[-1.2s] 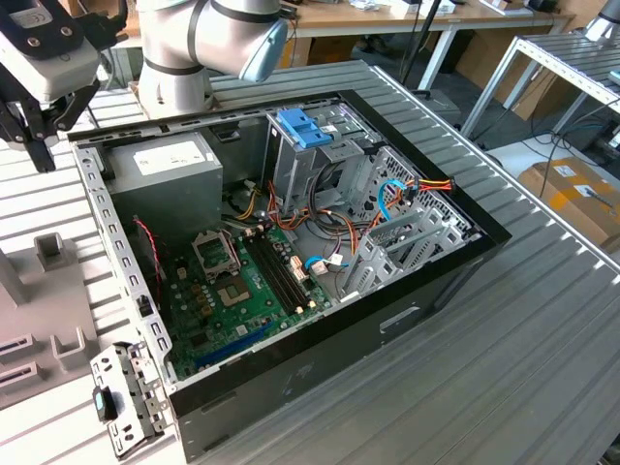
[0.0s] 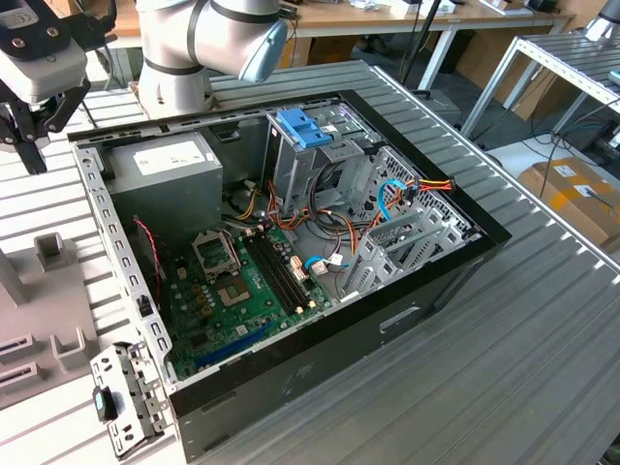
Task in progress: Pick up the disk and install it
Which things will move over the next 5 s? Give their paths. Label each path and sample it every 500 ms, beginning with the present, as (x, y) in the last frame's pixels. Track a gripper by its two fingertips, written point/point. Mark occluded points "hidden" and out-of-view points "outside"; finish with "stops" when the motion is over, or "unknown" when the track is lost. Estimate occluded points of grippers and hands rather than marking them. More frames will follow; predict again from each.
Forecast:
gripper: (43, 173)/(42, 173) (40, 173)/(39, 174) (34, 175)/(33, 175) (29, 176)/(28, 176) (24, 177)/(23, 177) (20, 178)/(19, 178) (16, 179)/(15, 179) (12, 180)/(11, 180) (8, 181)/(7, 181) (4, 181)/(3, 182) outside

